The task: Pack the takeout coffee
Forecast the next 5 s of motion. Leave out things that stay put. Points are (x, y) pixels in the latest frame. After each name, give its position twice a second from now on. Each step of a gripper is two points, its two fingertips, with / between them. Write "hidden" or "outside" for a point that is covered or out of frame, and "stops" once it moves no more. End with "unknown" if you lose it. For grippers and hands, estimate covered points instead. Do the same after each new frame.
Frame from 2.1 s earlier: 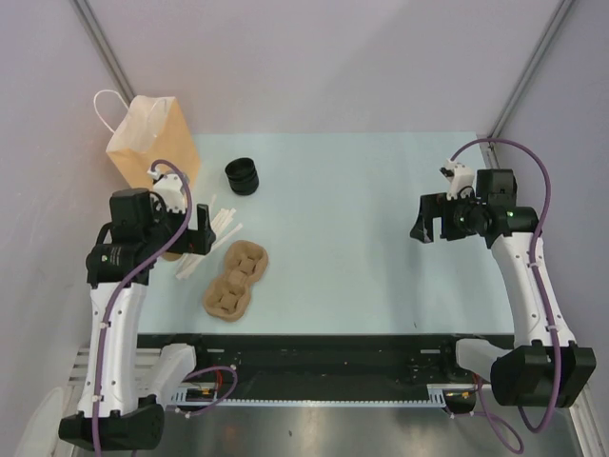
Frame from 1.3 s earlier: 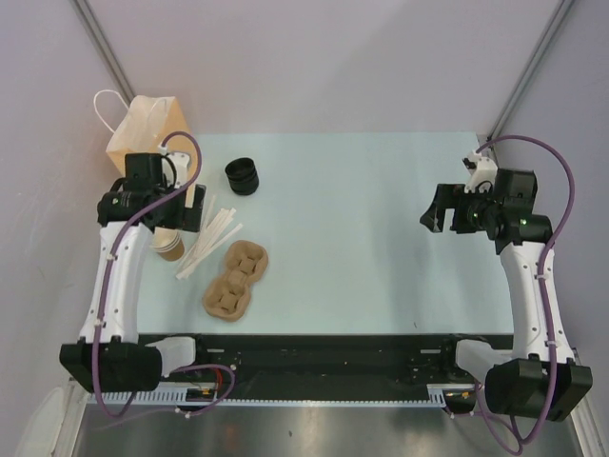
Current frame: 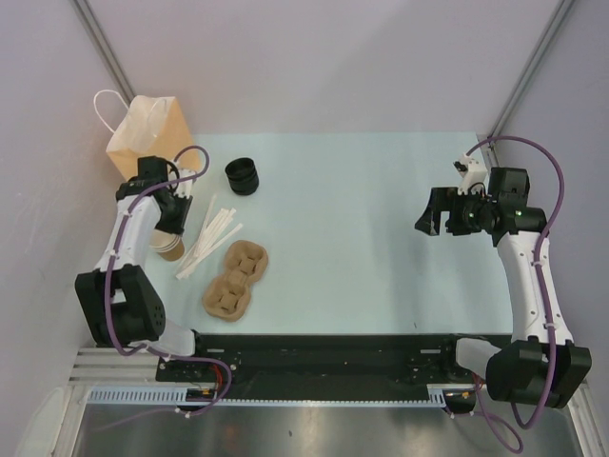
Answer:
brown paper cup: (167, 242) (166, 242) (161, 244) (156, 246) hidden hidden hidden hidden hidden (330, 244) (330, 244)
stack of paper cups: (168, 245) (167, 245) (162, 247) (156, 249) (152, 247) (152, 247) (152, 247) (152, 247) (152, 247) (152, 247) hidden
robot's left gripper: (173, 232)/(180, 234) (174, 235)/(174, 235) (163, 234)/(163, 234) (156, 236)/(156, 236) (167, 179)/(167, 179) (291, 201)/(291, 201) (326, 238)/(326, 238) (333, 247)/(333, 247) (334, 250)/(337, 261) (319, 166)/(338, 197) (228, 136)/(257, 149)

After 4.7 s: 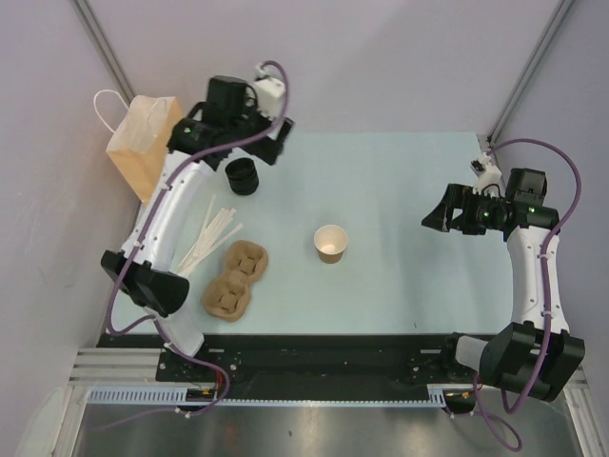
black cup lid: (241, 169) (241, 169) (241, 169) (241, 169) (241, 169) (239, 167) (239, 147) (284, 165) (300, 187) (300, 172) (301, 174)
robot's left gripper: (254, 130)/(284, 150) (235, 149)/(257, 162) (243, 168)/(257, 176) (244, 166)/(254, 173) (246, 171)/(251, 175) (248, 170)/(248, 170) (250, 154)/(250, 154) (281, 168)/(281, 168) (290, 202)/(290, 202) (291, 188)/(291, 188) (292, 188)/(292, 188)
robot's right gripper: (424, 222)/(448, 224) (423, 222)/(447, 224) (423, 222)/(447, 225) (423, 222)/(446, 225) (422, 222)/(446, 226) (422, 222)/(446, 226) (422, 221)/(444, 224) (420, 197)/(444, 184) (392, 192)/(409, 165) (338, 186)/(348, 162) (304, 218)/(310, 190)

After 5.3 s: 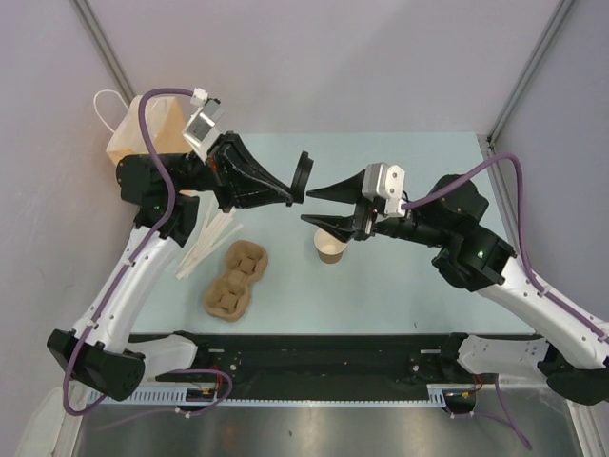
black cup lid: (302, 177) (302, 179) (304, 173) (322, 156) (343, 139) (340, 143) (336, 145) (336, 151) (343, 195) (346, 230) (344, 235)
robot's left gripper: (293, 194)/(293, 194) (298, 197)/(298, 197) (304, 185)/(302, 192) (282, 142)/(287, 166) (294, 145)/(313, 181) (317, 147)/(333, 179) (334, 151)/(341, 165) (331, 158)/(335, 166) (340, 210)/(341, 215) (340, 239)/(339, 242) (340, 243)/(339, 245)
robot's right gripper: (301, 214)/(306, 193) (300, 205)/(302, 196) (303, 196)/(303, 196) (335, 158)/(335, 158) (349, 143)/(349, 143) (342, 148)/(342, 148) (340, 150)/(340, 150) (353, 149)/(356, 152) (389, 183)/(409, 145) (359, 226)/(361, 211) (352, 228)/(352, 217)

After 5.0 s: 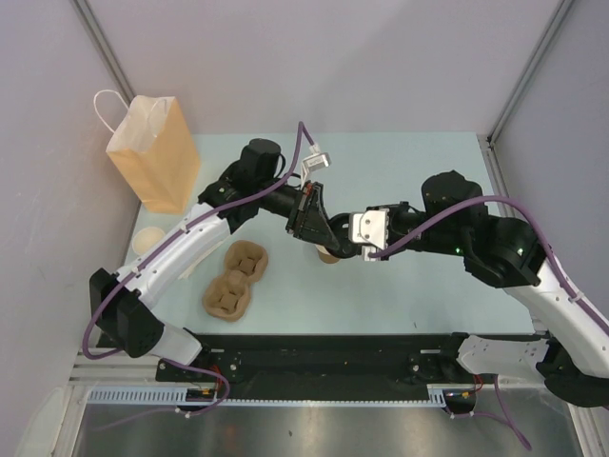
black cup lid: (344, 235) (344, 236) (344, 239) (344, 240) (344, 241) (344, 241) (346, 238) (348, 231) (341, 226) (332, 226) (332, 234)
robot's left gripper: (340, 243)/(339, 245) (340, 245)/(340, 246) (341, 248)/(340, 250) (341, 249)/(341, 251) (341, 251)/(340, 253) (342, 252)/(341, 253) (343, 250)/(342, 251) (309, 214)/(311, 224) (254, 192)/(275, 193) (268, 207)/(283, 204) (273, 206)/(286, 203)
robot's right gripper: (354, 228)/(354, 216) (346, 233)/(345, 222) (345, 230)/(344, 221) (343, 230)/(343, 225) (344, 232)/(343, 225) (347, 234)/(347, 225) (346, 228)/(346, 228) (357, 214)/(357, 214) (344, 212)/(344, 212) (336, 213)/(336, 213) (336, 222)/(336, 222)

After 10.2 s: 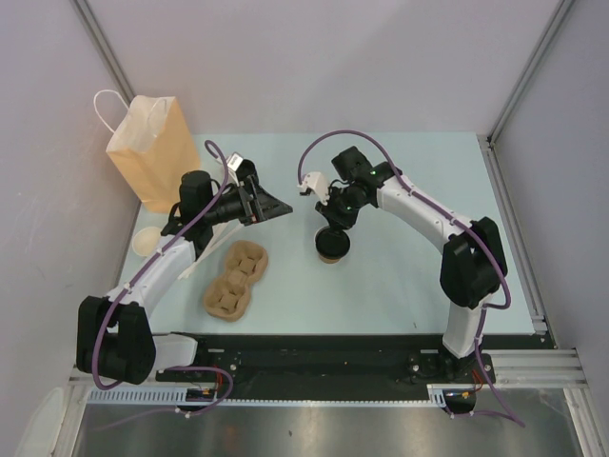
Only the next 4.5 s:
robot's left gripper: (279, 213)/(292, 209) (280, 213)/(292, 208) (280, 212)/(292, 208) (296, 233)/(303, 235) (310, 254)/(313, 254) (315, 246)/(316, 246) stops
robot's right gripper: (332, 230)/(332, 228) (330, 227)/(330, 226) (329, 227)/(329, 225) (332, 215)/(334, 210) (342, 223)/(346, 219) stops

